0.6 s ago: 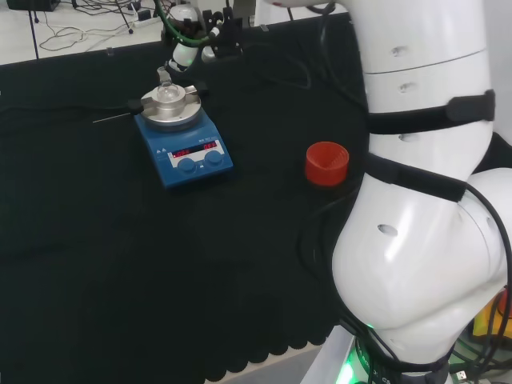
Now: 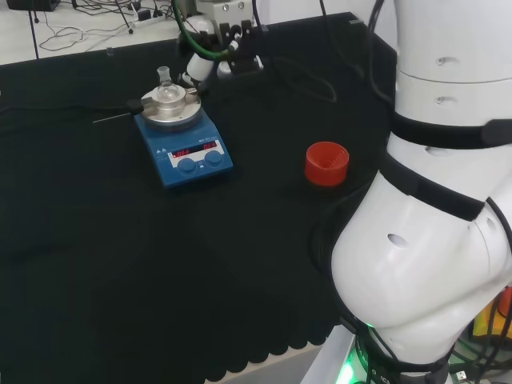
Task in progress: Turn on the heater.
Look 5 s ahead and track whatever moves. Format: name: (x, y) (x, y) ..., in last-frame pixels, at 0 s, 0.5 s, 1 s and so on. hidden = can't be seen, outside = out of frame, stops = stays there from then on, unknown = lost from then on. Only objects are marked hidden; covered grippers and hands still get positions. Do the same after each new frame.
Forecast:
robot's hand: (185, 69) (207, 107) (209, 128) (211, 134) (213, 147) (209, 158) (208, 163) (208, 165) (209, 165) stops

